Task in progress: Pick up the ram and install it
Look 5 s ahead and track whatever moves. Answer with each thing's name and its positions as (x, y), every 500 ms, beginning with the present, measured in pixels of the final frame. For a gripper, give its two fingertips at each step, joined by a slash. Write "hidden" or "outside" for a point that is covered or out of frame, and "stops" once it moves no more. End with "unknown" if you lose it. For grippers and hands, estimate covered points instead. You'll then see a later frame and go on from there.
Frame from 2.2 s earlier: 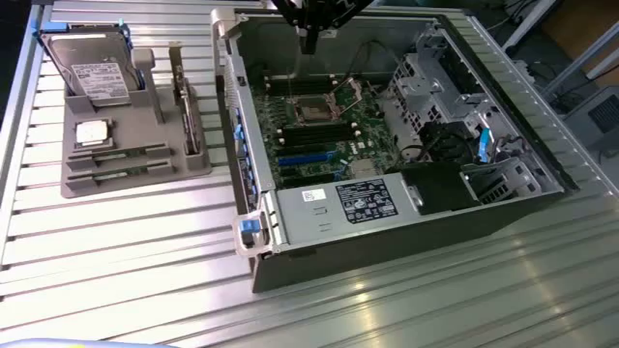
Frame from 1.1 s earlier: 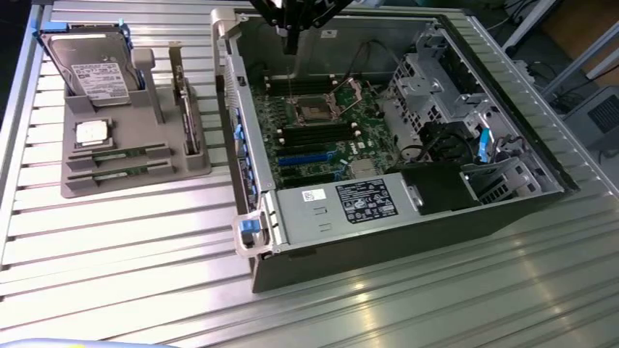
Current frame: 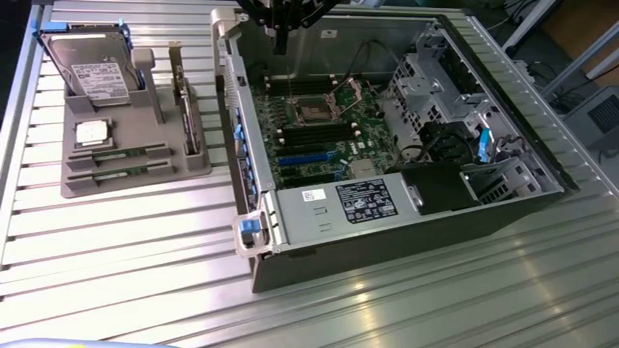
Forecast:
black two-finger gripper: (278, 53)/(281, 53) (274, 54)/(278, 54) (271, 54)/(275, 54) (269, 54)/(273, 54) (267, 54)/(271, 54) (265, 54)/(268, 54) (262, 54)/(266, 54) (257, 54)/(261, 54) (253, 54)/(257, 54) (250, 54)/(253, 54) (245, 54)/(249, 54)

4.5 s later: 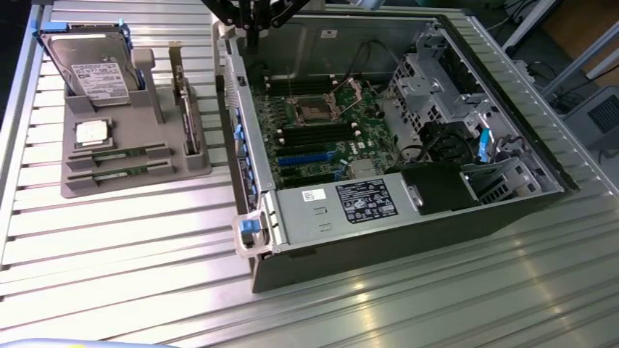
black two-finger gripper: (250, 54)/(253, 54) (245, 54)/(249, 54) (241, 54)/(245, 54) (238, 55)/(242, 55) (234, 55)/(238, 55) (229, 55)/(233, 55) (225, 55)/(229, 55) (221, 55)/(225, 55) (217, 55)/(221, 55) (212, 55)/(216, 55) (208, 56)/(212, 56)

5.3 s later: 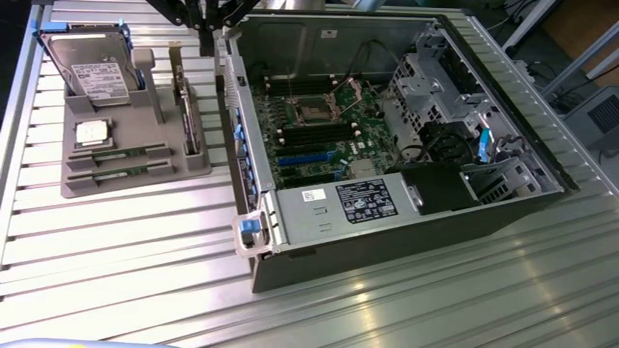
black two-finger gripper: (206, 56)/(210, 56) (202, 56)/(205, 56) (197, 56)/(201, 56) (190, 56)/(194, 56) (183, 56)/(187, 56) (177, 57)/(180, 57) (169, 57)/(173, 57) (167, 59)/(170, 59) (167, 63)/(171, 63) (167, 67)/(171, 67) (168, 70)/(171, 70)

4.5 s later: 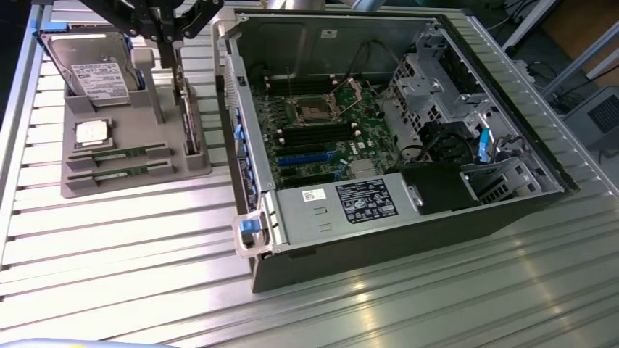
black two-finger gripper: (167, 67)/(171, 67) (168, 70)/(171, 70) (168, 74)/(172, 74) (168, 77)/(172, 77) stops

